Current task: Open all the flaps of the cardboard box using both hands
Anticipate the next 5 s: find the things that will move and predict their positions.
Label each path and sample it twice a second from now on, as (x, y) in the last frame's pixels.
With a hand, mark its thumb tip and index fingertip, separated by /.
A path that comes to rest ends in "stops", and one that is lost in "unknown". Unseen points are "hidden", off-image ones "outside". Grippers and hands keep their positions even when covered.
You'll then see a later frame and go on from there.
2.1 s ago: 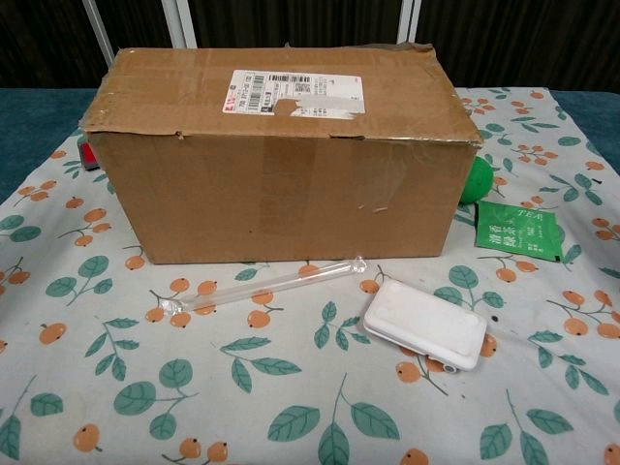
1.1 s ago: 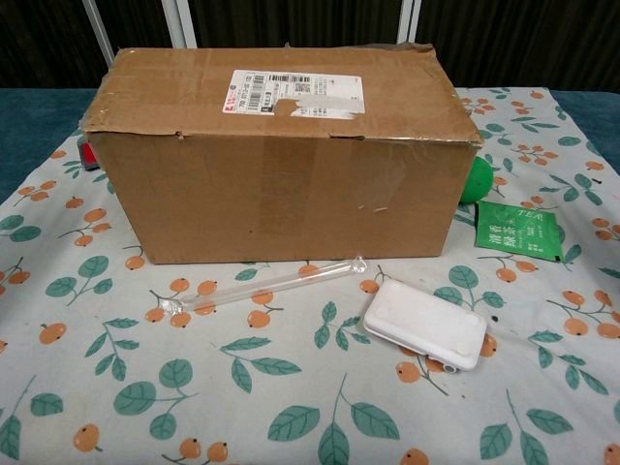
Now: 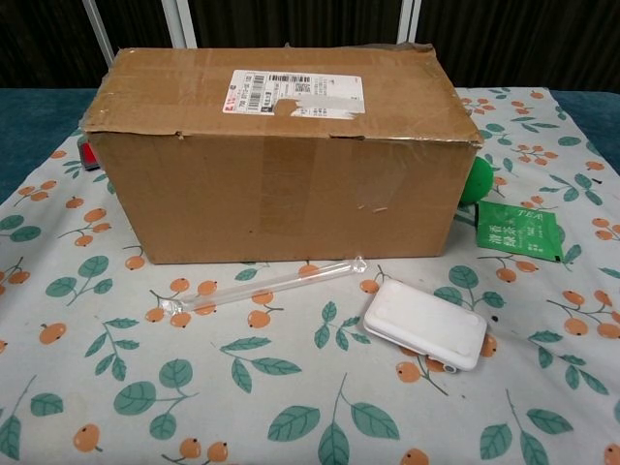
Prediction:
brown cardboard box: (283, 155) (283, 155) (283, 155) (283, 149) (283, 139) (283, 133) (282, 132) (282, 131) (281, 131) (281, 131) (279, 178)
right robot hand: outside outside (387, 46)/(371, 53) (379, 36)/(361, 44) outside outside outside outside outside outside (499, 12)/(463, 25)

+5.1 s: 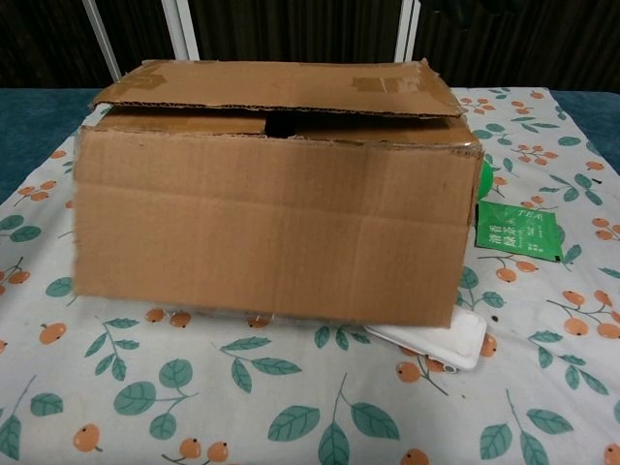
brown cardboard box: (279, 190) (279, 190) (279, 190) (279, 190) (279, 190) (279, 190) (279, 189) (279, 180) (279, 167) (279, 176) (279, 190)
left robot hand: outside outside outside outside outside (94, 80)/(119, 107) (109, 77)/(136, 100) (114, 64)/(141, 82) outside outside outside

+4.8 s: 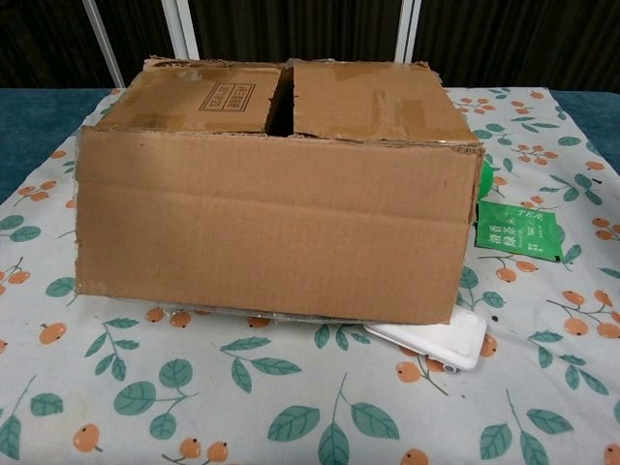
right robot hand: outside outside outside outside outside (329, 57)/(294, 75) (308, 92)/(276, 108) (312, 107)/(285, 127) (324, 87)/(295, 110) (336, 47)/(307, 72) (347, 14)/(319, 34)

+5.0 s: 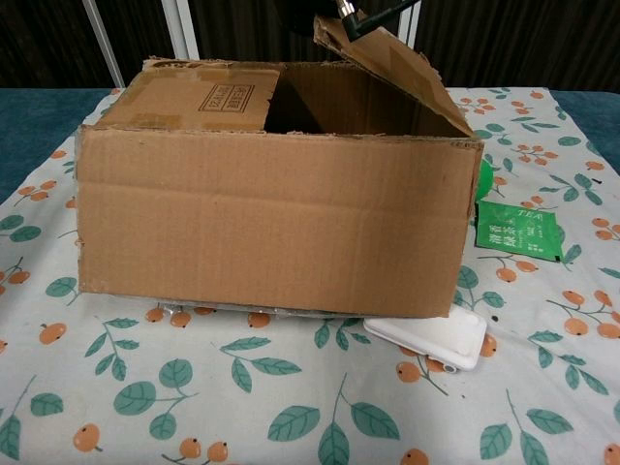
brown cardboard box: (281, 178) (286, 172) (298, 166) (301, 164) (302, 163) (307, 163) (303, 171) stops

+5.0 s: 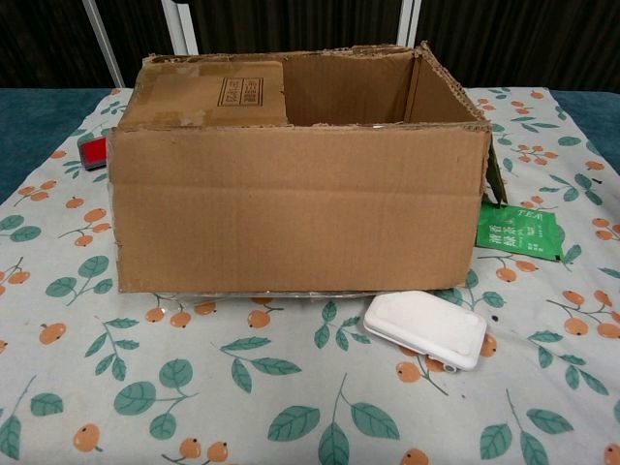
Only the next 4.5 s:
brown cardboard box: (302, 171) (302, 171) (302, 172) (297, 175) (287, 180) (284, 178) (281, 176) (274, 175) (265, 177) (263, 181)
left robot hand: outside (240, 67)/(250, 66) (270, 91)/(279, 92) (269, 98)/(280, 105) (262, 81)/(266, 93) (237, 42)/(245, 57) (217, 12)/(230, 27) outside outside outside

